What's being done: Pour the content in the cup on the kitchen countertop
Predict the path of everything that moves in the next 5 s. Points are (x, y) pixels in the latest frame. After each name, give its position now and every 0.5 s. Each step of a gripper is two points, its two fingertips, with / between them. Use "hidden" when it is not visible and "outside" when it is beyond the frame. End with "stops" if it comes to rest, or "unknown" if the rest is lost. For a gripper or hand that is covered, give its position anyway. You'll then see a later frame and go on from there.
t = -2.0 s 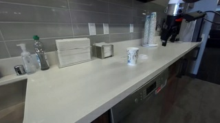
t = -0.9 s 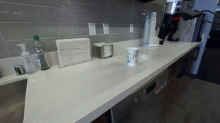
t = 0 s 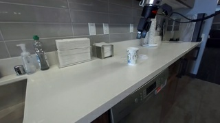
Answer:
patterned paper cup: (132, 56) (132, 56) (132, 56) (132, 56) (133, 56) (134, 54) (132, 42) (130, 37) (125, 41) (121, 41) (120, 38)
gripper: (143, 38)/(139, 39) (142, 39)/(138, 40) (139, 44)/(135, 46) (134, 47)/(130, 50) (132, 52)/(130, 54) (132, 52)/(132, 52) (131, 40)/(131, 40) (131, 32)/(131, 32) (126, 37)/(126, 37) (124, 37)/(124, 37) (123, 35)/(123, 34)

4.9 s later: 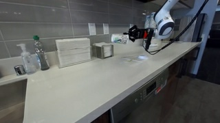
patterned paper cup: (120, 39) (118, 36) (117, 37) (117, 34) (117, 32) (116, 33) (121, 36) (135, 38) (145, 38) (145, 40) (143, 43)
gripper: (123, 35)/(123, 35) (121, 33)/(121, 33) (120, 34)/(120, 33) (121, 32)/(121, 32) (118, 23)/(118, 23) (116, 25)/(116, 25) (119, 32)/(119, 32) (133, 35)/(133, 35) (143, 35)/(143, 35) (145, 39)/(145, 40) (140, 40)/(140, 41)

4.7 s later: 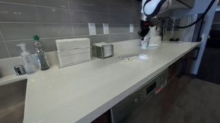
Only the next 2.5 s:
patterned paper cup: (145, 41) (141, 44) (138, 47) (137, 48) stops
gripper: (143, 40)/(142, 40) (138, 41)/(138, 42) (136, 45)/(135, 45) (136, 45)/(134, 46) (137, 40)/(131, 41) (146, 32)/(138, 33)

